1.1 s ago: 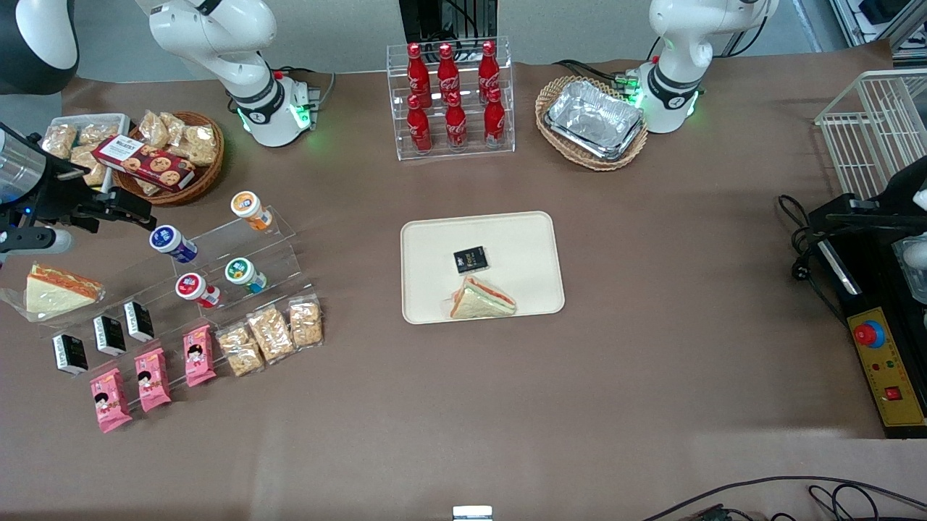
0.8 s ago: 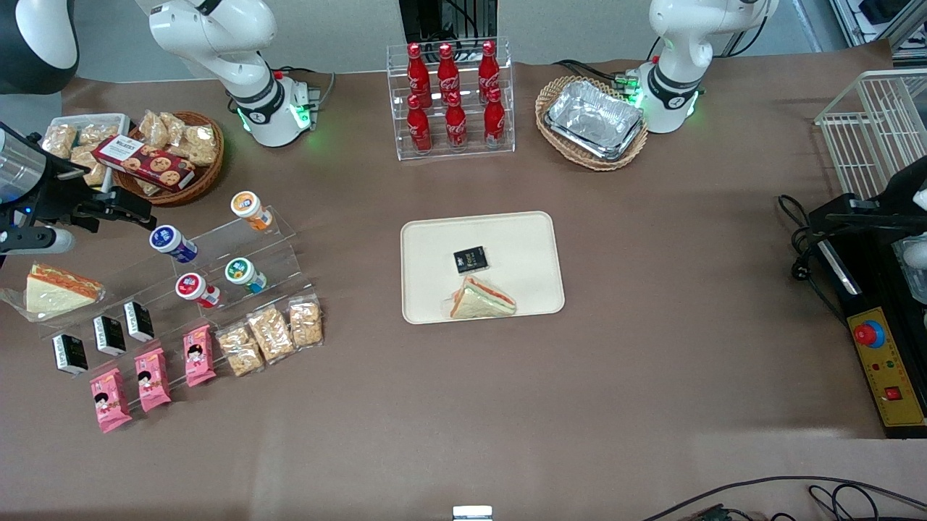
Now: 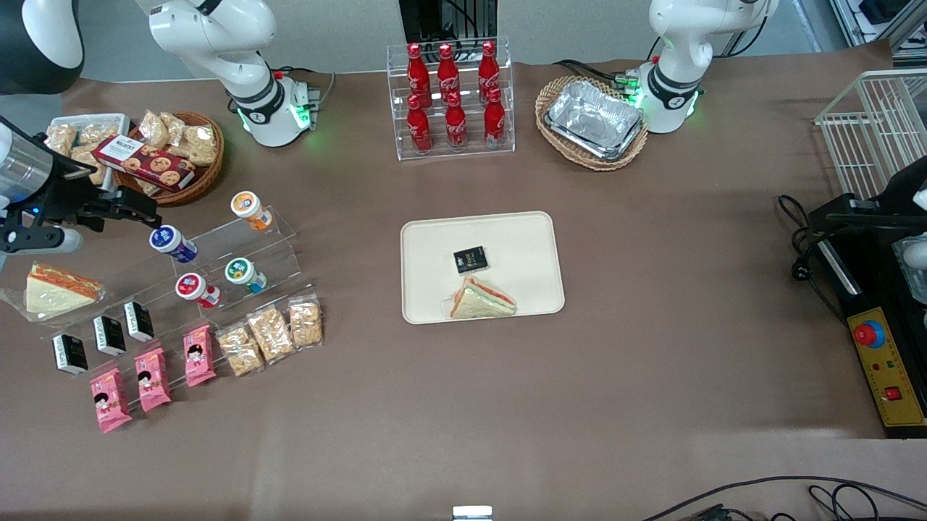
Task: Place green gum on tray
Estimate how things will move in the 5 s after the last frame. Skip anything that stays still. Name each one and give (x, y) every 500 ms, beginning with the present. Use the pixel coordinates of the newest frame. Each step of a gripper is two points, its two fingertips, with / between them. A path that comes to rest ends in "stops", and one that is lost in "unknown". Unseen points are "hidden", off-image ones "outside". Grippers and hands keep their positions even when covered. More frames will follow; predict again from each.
green-lidded gum bottle: (245, 275) (245, 275) (245, 275) (245, 275) (245, 275) (245, 275) (245, 275) (245, 275) (238, 264) (214, 229) (271, 186)
gripper: (106, 227)/(159, 224) (135, 215)/(186, 210) (149, 213)/(199, 208) (185, 242)/(230, 237) (205, 264)/(247, 260) (216, 273)/(256, 270) (223, 276)/(261, 273) (233, 276)/(257, 274) (229, 276)/(254, 273) (181, 230)/(211, 226) (255, 170)/(287, 169)

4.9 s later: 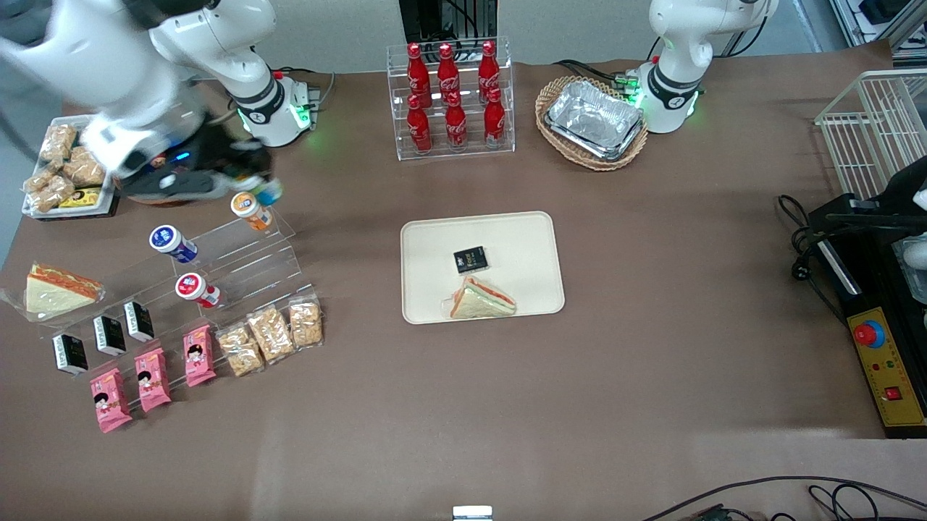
green-lidded gum bottle: (259, 185) (377, 189) (419, 219) (431, 234) stops
gripper: (241, 176)/(273, 175) (365, 173)/(394, 176) (407, 213)/(431, 216) (416, 232)/(438, 235) (417, 233)/(442, 237) (410, 232)/(445, 238) (411, 232)/(446, 237) (395, 223)/(435, 228) (313, 214)/(358, 224) (159, 230)/(209, 233) (57, 235)/(113, 230)

